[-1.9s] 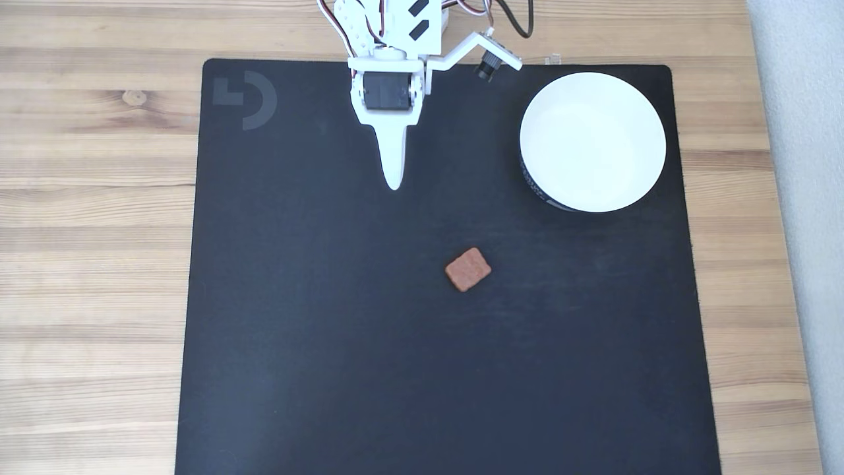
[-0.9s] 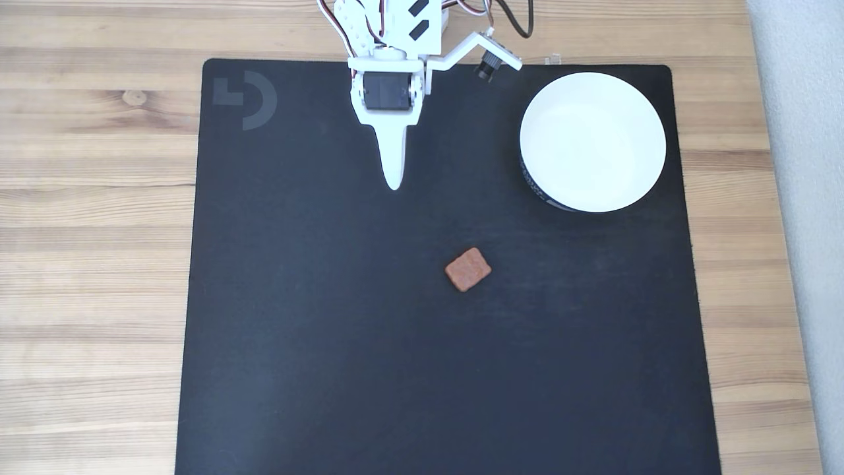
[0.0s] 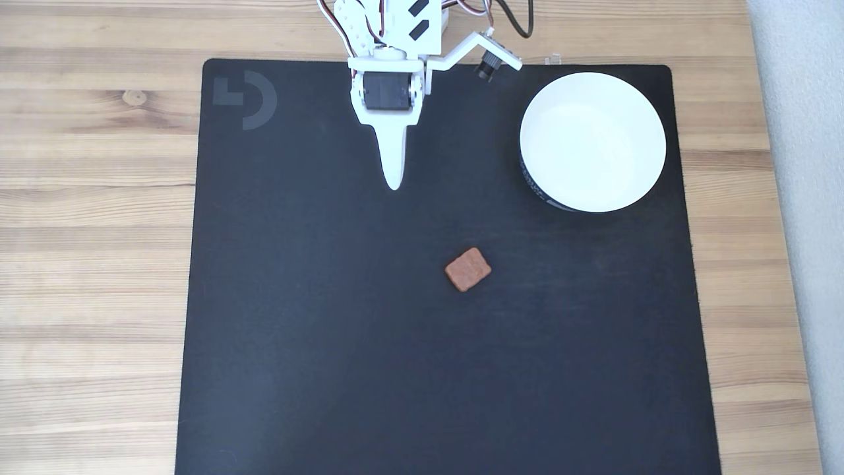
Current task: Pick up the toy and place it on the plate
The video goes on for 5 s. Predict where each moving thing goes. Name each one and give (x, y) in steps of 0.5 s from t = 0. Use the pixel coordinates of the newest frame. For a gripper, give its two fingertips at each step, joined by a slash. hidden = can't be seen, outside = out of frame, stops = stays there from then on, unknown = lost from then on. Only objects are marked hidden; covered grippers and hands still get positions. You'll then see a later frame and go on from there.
gripper: (395, 188)/(395, 188) (395, 188)/(395, 188) (395, 188)/(395, 188) (395, 187)/(395, 187) (395, 177)/(395, 177) (393, 187)/(393, 188) (438, 247)/(438, 247) (466, 286)/(467, 287) (468, 282)/(468, 282) (471, 267)/(474, 286) (468, 255)/(476, 299)

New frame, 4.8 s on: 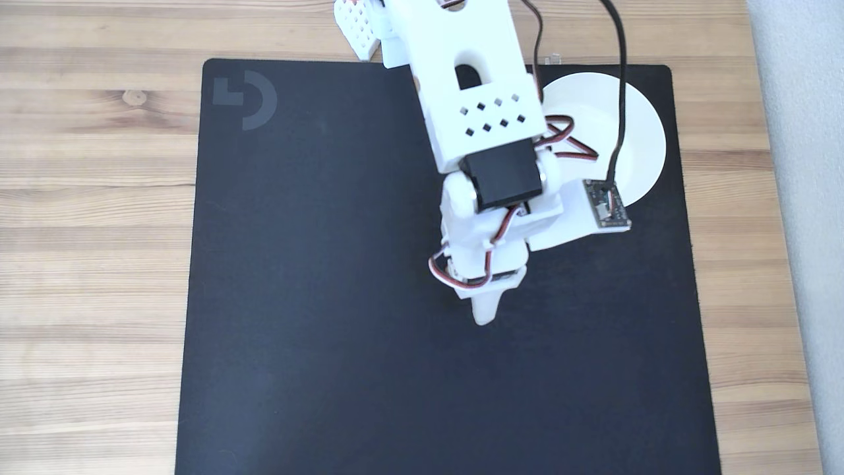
brown block toy: hidden hidden (468, 269) (468, 269) hidden (466, 268) (483, 272) (549, 244) (598, 177) (575, 136) (582, 157)
gripper: (469, 258)/(476, 302) (467, 254)/(477, 298) (461, 246)/(486, 284) (459, 245)/(484, 282) (450, 244)/(471, 279) (455, 251)/(462, 263) (470, 262)/(477, 272) (557, 254)/(566, 266) (627, 143)/(637, 150) (569, 117)/(576, 122) (569, 119)/(585, 130)

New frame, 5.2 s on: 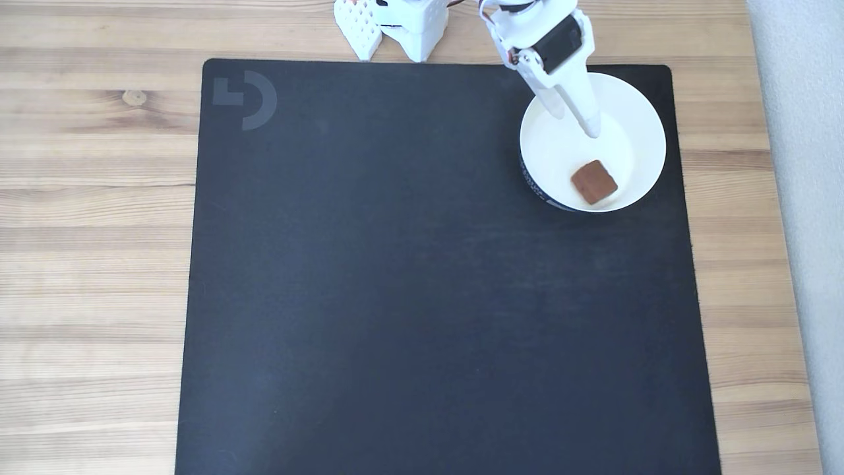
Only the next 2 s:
gripper: (569, 119)/(586, 131) (562, 141)/(567, 146) (417, 187)/(416, 188) (397, 185)/(397, 187) (398, 187)/(397, 189)

